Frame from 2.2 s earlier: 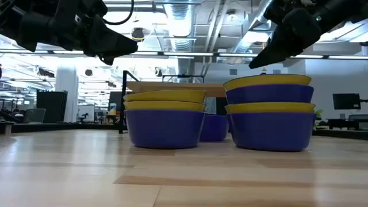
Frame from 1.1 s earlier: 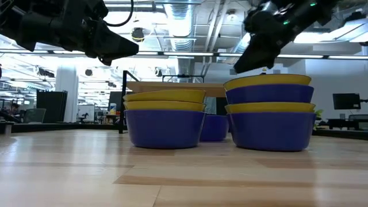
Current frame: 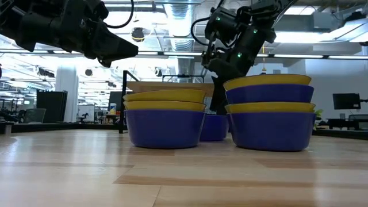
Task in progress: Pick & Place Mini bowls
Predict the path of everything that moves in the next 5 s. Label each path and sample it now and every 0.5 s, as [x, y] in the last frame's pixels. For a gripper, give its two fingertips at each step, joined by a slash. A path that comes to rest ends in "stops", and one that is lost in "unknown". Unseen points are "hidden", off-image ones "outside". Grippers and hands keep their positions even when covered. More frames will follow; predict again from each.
purple bowl: [206, 128] [206, 128] [206, 128] [206, 128] [208, 128] [209, 128] [210, 128] [211, 118] [212, 93] [215, 70] [218, 51]
robot's right gripper: [211, 110]/[213, 111] [212, 111]/[215, 111] [212, 111]/[215, 112] [215, 115]/[218, 116] [216, 132]/[219, 132] [212, 126]/[214, 126] [214, 126]/[214, 126] [215, 118]/[216, 118] [216, 88]/[216, 88] [216, 61]/[216, 61] [224, 51]/[224, 51]

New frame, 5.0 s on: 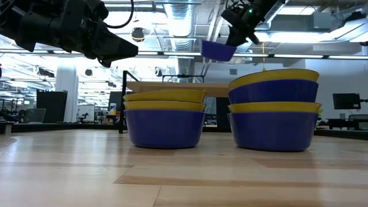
purple bowl: [218, 51] [219, 64] [219, 74] [223, 77] [226, 77] stops
robot's left gripper: [139, 53]/[138, 50] [139, 52]/[138, 50] [139, 52]/[138, 50] [139, 52]/[138, 49] [139, 52]/[138, 49] [139, 52]/[138, 49] [139, 52]/[138, 49] [137, 54]/[134, 51] [164, 70]/[163, 70] [182, 57]/[181, 56] [180, 77]/[179, 74]
robot's right gripper: [224, 51]/[224, 51] [228, 60]/[228, 60] [223, 73]/[223, 73] [231, 76]/[231, 76] [234, 77]/[234, 77] [233, 75]/[234, 75] [231, 72]/[233, 73] [225, 37]/[227, 39] [244, 11]/[244, 14] [266, 3]/[264, 8] [270, 2]/[266, 8]

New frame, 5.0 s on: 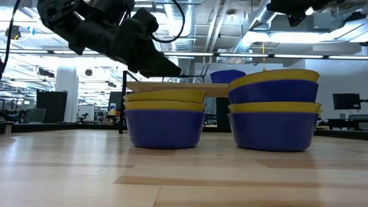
yellow bowl with patterned interior: [165, 109] [165, 109] [165, 108] [169, 105] [174, 98] [175, 89] [175, 69] [170, 62] [164, 61] [157, 69] [159, 76]
robot's left gripper: [180, 77]/[179, 74] [179, 98]/[177, 96] [178, 105]/[176, 103] [180, 99]/[180, 99] [180, 70]/[180, 70] [179, 70]/[179, 70] [179, 52]/[179, 52] [172, 30]/[172, 30] [155, 47]/[155, 47] [145, 67]/[145, 67] [147, 71]/[147, 70]
robot's right gripper: [270, 2]/[266, 8] [268, 12]/[265, 17] [270, 10]/[268, 15] [270, 10]/[268, 15] [270, 10]/[268, 15] [270, 10]/[267, 15] [270, 10]/[267, 15] [270, 11]/[267, 16] [270, 11]/[267, 16] [265, 15]/[264, 20] [265, 17]/[263, 22]

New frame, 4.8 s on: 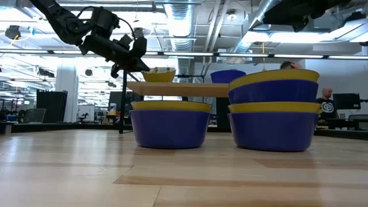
robot's left gripper: [147, 70]/[147, 70] [147, 71]/[148, 70] [147, 72]/[151, 69] [148, 70]/[152, 67] [152, 54]/[154, 50] [151, 51]/[150, 43] [147, 74]/[146, 68] [154, 72]/[151, 65] [155, 64]/[153, 57] stops
robot's right gripper: [265, 17]/[263, 21] [265, 17]/[263, 22] [265, 18]/[263, 22] [266, 20]/[264, 24] [266, 22]/[264, 26] [267, 44]/[264, 47] [264, 49]/[261, 53] [268, 80]/[268, 83] [286, 86]/[284, 91] [286, 91]/[285, 95] [287, 93]/[286, 97]

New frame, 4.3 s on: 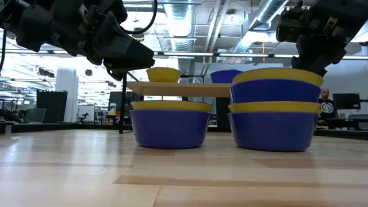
yellow bowl: [278, 90] [280, 92] [283, 93] [286, 94] [284, 82] [282, 70] [259, 48] [231, 56] [214, 59] [211, 54] [214, 53]
robot's left gripper: [155, 64]/[153, 57] [155, 64]/[153, 57] [155, 64]/[153, 57] [155, 64]/[153, 57] [155, 64]/[153, 57] [156, 64]/[153, 57] [160, 52]/[156, 49] [163, 50]/[162, 56] [172, 48]/[169, 55] [171, 44]/[165, 50] [174, 40]/[168, 46]
robot's right gripper: [287, 89]/[285, 93] [287, 93]/[286, 97] [285, 96]/[284, 99] [280, 95]/[280, 95] [278, 79]/[278, 79] [278, 63]/[278, 63] [257, 43]/[257, 43] [235, 66]/[235, 66] [211, 63]/[211, 64] [208, 60]/[208, 60] [212, 61]/[212, 61]

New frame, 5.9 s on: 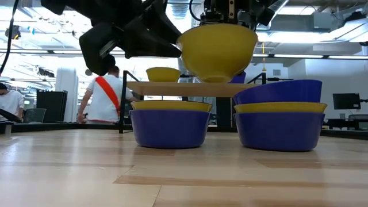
yellow bowl: [217, 52] [219, 52] [220, 44] [217, 43] [211, 49] [200, 61] [188, 46] [168, 42] [162, 54] [162, 60] [163, 66]
robot's left gripper: [187, 46]/[181, 55] [190, 48]/[184, 55] [188, 46]/[187, 47] [187, 48]/[186, 48] [184, 52]/[184, 52] [175, 65]/[175, 65] [172, 41]/[171, 42] [158, 33]/[158, 33] [157, 59]/[157, 60] [156, 62]/[156, 62] [155, 62]/[155, 63]
robot's right gripper: [213, 62]/[213, 62] [213, 60]/[213, 60] [212, 58]/[212, 58] [212, 55]/[212, 58] [212, 53]/[211, 62] [198, 30]/[198, 38] [218, 10]/[219, 16] [236, 16]/[236, 21] [235, 24]/[235, 28] [235, 27]/[235, 31] [235, 27]/[236, 31]

